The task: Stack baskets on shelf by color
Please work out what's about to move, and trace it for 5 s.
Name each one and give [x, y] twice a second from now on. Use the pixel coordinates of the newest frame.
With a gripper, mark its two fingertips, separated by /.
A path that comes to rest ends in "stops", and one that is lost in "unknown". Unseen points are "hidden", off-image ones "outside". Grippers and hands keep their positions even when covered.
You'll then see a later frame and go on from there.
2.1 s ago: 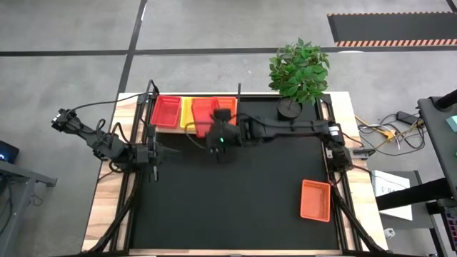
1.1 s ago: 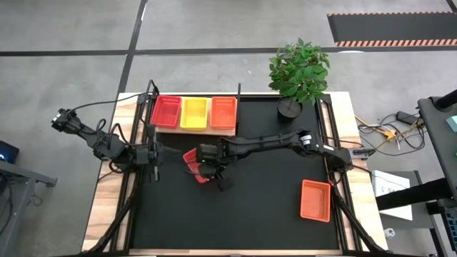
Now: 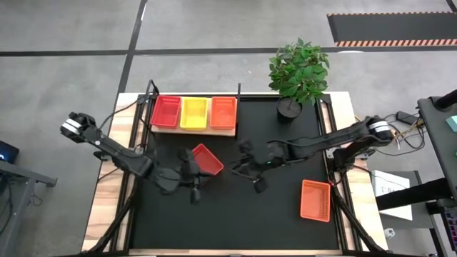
red plastic basket: [204, 161] [205, 162] [206, 163] [205, 163] [204, 162] [199, 156] [176, 127] [164, 109] [165, 106] [166, 107] [167, 111]
left gripper: [213, 173]/[208, 183] [211, 173]/[206, 181] [208, 172]/[205, 180] [206, 173]/[204, 179] [204, 174]/[202, 178] [198, 169]/[196, 172] [176, 140]/[175, 144] [163, 122]/[163, 125] [164, 118]/[163, 122] [165, 119]/[164, 123] [166, 119]/[165, 127]
right gripper: [228, 164]/[232, 173] [239, 164]/[241, 171] [250, 163]/[251, 169] stops

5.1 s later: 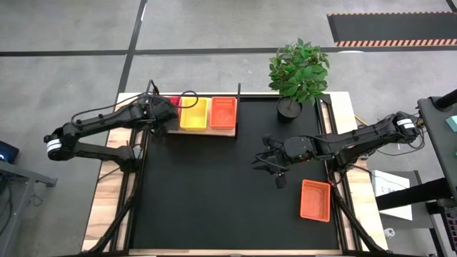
orange plastic basket: [316, 201] [316, 201] [316, 201] [316, 201] [316, 201] [316, 201] [315, 200] [307, 201] [282, 181] [253, 155] [231, 129]
left gripper: [166, 119]/[165, 128] [179, 122]/[176, 134] [203, 152]/[201, 162] [208, 152]/[204, 162] [208, 152]/[205, 161] [208, 151]/[205, 160] [208, 150]/[205, 158] [209, 148]/[206, 155] [200, 141]/[199, 148] [188, 133]/[189, 140] [180, 128]/[182, 135]
right gripper: [251, 163]/[252, 168] [251, 163]/[252, 168] [251, 163]/[253, 169] [261, 176]/[263, 182] [279, 192]/[279, 198] [298, 207]/[295, 214] [307, 213]/[306, 218] [303, 215]/[302, 219] [281, 195]/[280, 199] [254, 170]/[254, 174] [233, 145]/[233, 148]

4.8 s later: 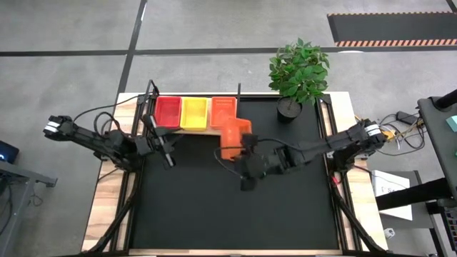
orange plastic basket: [236, 139] [223, 114] [217, 101] [219, 104] [221, 108] [224, 111] stops
left gripper: [181, 128]/[184, 136] [178, 127]/[181, 133] [176, 126]/[179, 131] [176, 126]/[179, 131] [176, 126]/[179, 131] [176, 126]/[179, 131] [183, 138]/[185, 144] [184, 164]/[182, 176] [183, 166]/[182, 177] [183, 162]/[182, 170] [182, 158]/[182, 164]
right gripper: [238, 155]/[239, 158] [225, 129]/[225, 133] [218, 115]/[217, 118] [219, 117]/[219, 120] [221, 119]/[220, 123] [222, 122]/[221, 126] [213, 126]/[213, 135] [207, 149]/[208, 161] [225, 156]/[227, 165] [250, 158]/[251, 162] [268, 157]/[269, 159]

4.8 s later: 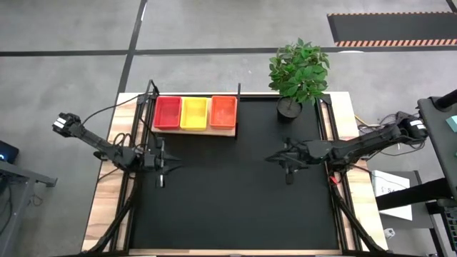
left gripper: [183, 159]/[183, 166] [181, 156]/[181, 162] [179, 153]/[179, 159] [177, 151]/[178, 156] stops
right gripper: [265, 158]/[266, 161] [273, 156]/[274, 158] [282, 153]/[282, 154] [291, 150]/[291, 151] stops

